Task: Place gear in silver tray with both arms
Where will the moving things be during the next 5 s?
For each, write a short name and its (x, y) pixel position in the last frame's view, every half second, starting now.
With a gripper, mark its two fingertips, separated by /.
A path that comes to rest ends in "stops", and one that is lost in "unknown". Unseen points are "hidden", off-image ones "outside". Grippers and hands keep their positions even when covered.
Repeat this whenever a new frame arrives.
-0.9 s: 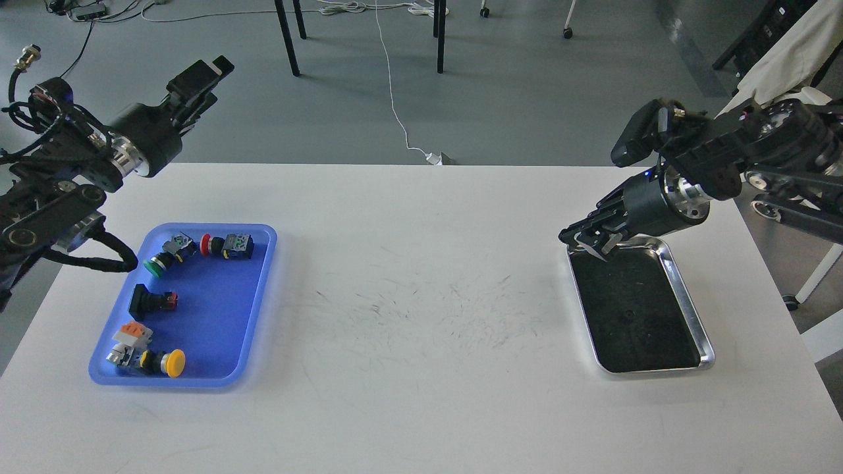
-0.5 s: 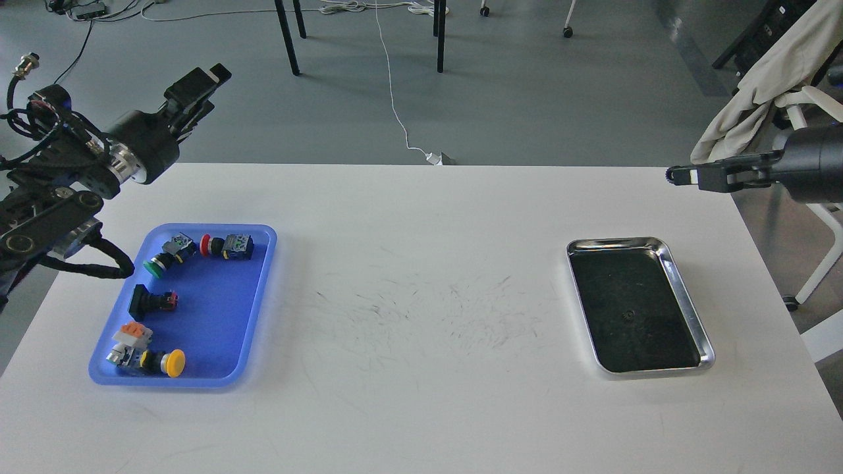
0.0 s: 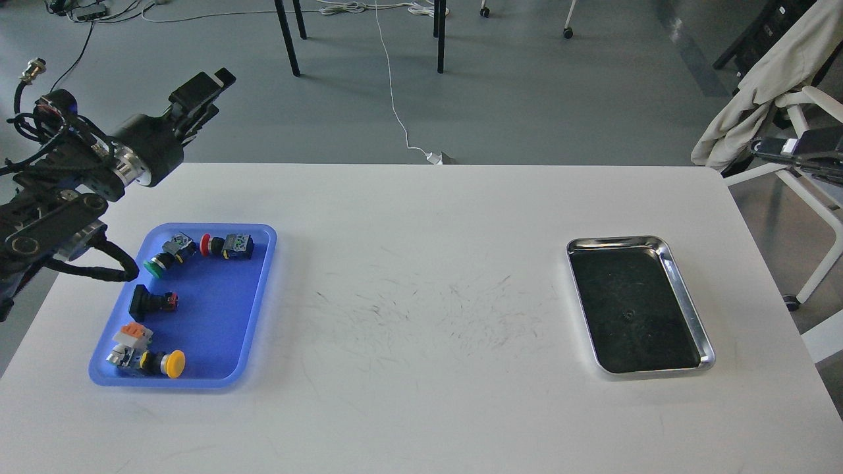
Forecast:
robot's left gripper: (224, 74)/(212, 105) (223, 71)/(212, 103) (230, 70)/(218, 102) (231, 67)/(219, 99) (237, 68)/(226, 100) (239, 73)/(227, 105) (242, 77)/(229, 108) stops
robot's right gripper: (768, 145)/(768, 146) outside outside outside outside (758, 179)/(758, 181) (656, 246)/(656, 246) (664, 257)/(664, 258) (648, 269)/(648, 271) (643, 270)/(644, 274) (644, 264)/(648, 280)

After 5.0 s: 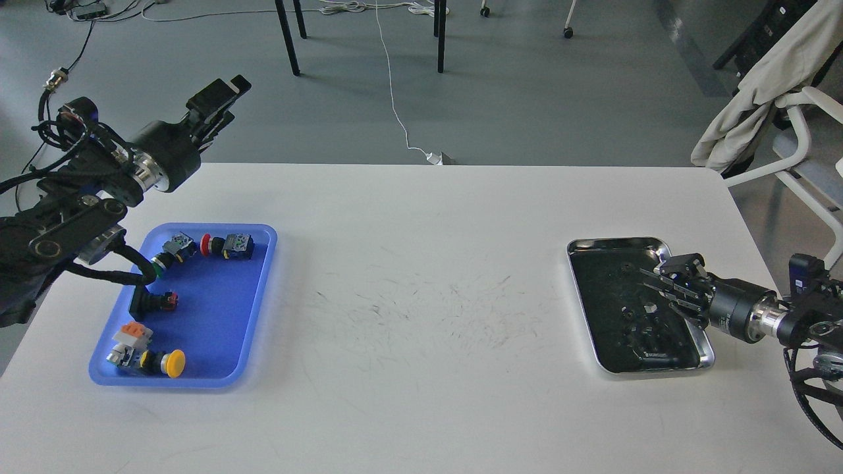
robot's left gripper: (240, 81)/(227, 112) (236, 79)/(224, 110) (234, 87)/(222, 118) (220, 90)/(213, 127) (178, 61)/(189, 109) (149, 39)/(168, 90) (172, 44)/(194, 96) (190, 35)/(219, 88) (187, 29)/(223, 82) (213, 60)/(242, 110) (215, 58)/(244, 109)
robot's right gripper: (644, 264)/(648, 280) (653, 234)/(659, 267) (774, 123)/(760, 171) outside outside outside/(795, 168) (823, 83)/(768, 136) (740, 69)/(683, 118) (701, 73)/(645, 117) (672, 77)/(619, 120) (687, 74)/(632, 118)

